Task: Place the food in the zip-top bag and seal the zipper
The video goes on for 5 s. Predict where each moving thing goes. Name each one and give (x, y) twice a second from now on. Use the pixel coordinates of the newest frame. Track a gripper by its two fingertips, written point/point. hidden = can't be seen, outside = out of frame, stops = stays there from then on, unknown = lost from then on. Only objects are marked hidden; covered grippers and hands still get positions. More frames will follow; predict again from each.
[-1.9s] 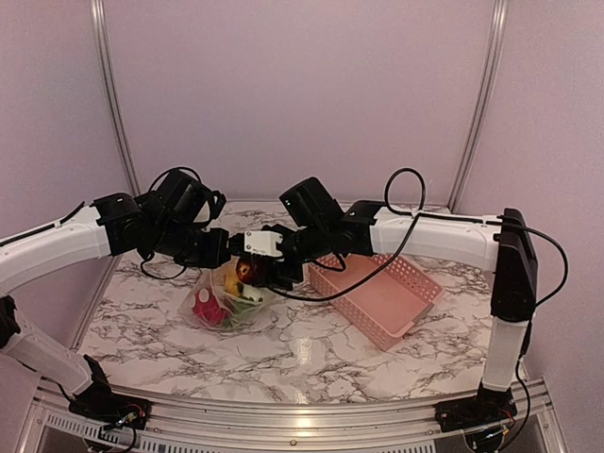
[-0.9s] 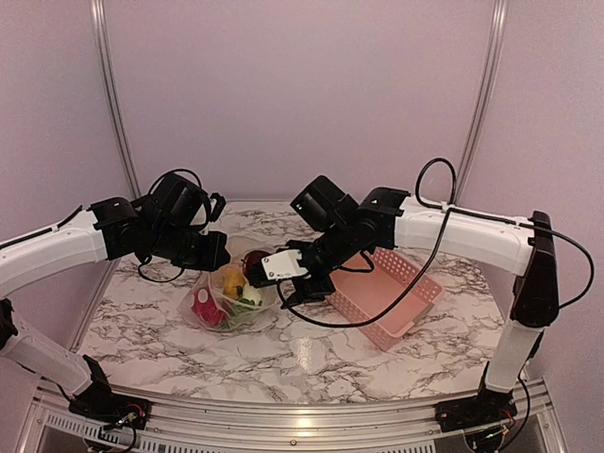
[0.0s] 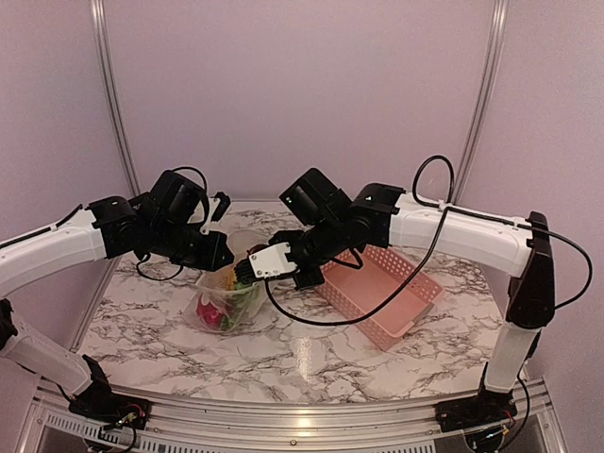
clear zip-top bag of toy food: (228, 284) (247, 279) (253, 292) (257, 291) (260, 289) (260, 288) (260, 287) (263, 283) (271, 280) (274, 285) (274, 286)
dark red toy fruit: (260, 260) (279, 261) (279, 274) (283, 280) (284, 283) (284, 283) (284, 281) (286, 272) (291, 262) (293, 265) (294, 267)
robot's left gripper: (230, 259)/(232, 259) (239, 241)/(239, 241) (243, 242)/(253, 246) (252, 241)/(252, 241) (249, 242)/(249, 242) (248, 242)/(248, 242) (247, 241)/(247, 241) (245, 243)/(245, 243) (223, 193)/(241, 203) (286, 215)/(301, 231) (303, 225)/(314, 238)
robot's right gripper: (267, 280)/(267, 280) (265, 266)/(265, 266) (256, 266)/(256, 266) (259, 278)/(254, 257) (332, 254)/(331, 231) (324, 277)/(322, 256) (315, 277)/(314, 264) (313, 267)/(313, 267) (312, 239)/(312, 239) (315, 246)/(315, 246) (315, 246)/(315, 246)

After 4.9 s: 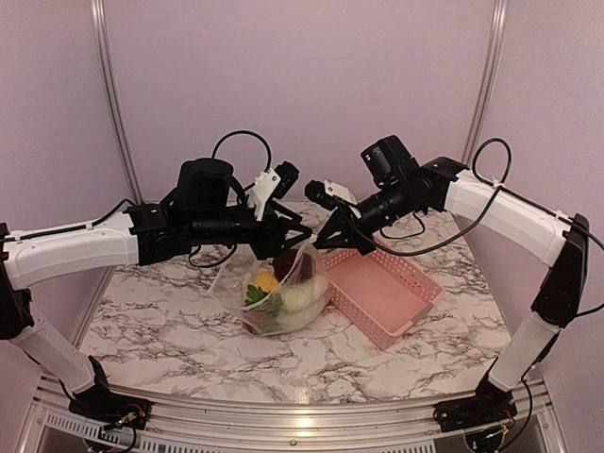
clear zip-top bag of toy food: (274, 286) (275, 287) (276, 288) (277, 288) (277, 288) (277, 289) (278, 289) (287, 286) (291, 282) (279, 263) (258, 255)
dark red toy fruit: (293, 266) (295, 268) (297, 269) (298, 270) (299, 270) (299, 270) (299, 271) (306, 265) (308, 262) (297, 243) (278, 240)
robot's left gripper: (300, 221)/(311, 233) (310, 233)/(316, 242) (312, 237)/(314, 240) (310, 239)/(312, 242) (305, 240)/(307, 243) (305, 241)/(307, 243) (305, 242)/(307, 245) (276, 247)/(278, 250) (235, 261)/(238, 264) (221, 239)/(224, 241) (212, 231)/(217, 236)
robot's right gripper: (315, 246)/(315, 246) (316, 245)/(316, 245) (319, 247)/(319, 247) (323, 247)/(323, 247) (325, 253)/(323, 238) (316, 250)/(314, 240) (315, 243)/(315, 243) (342, 225)/(342, 225) (350, 228)/(350, 228) (332, 218)/(332, 218) (314, 217)/(314, 210)

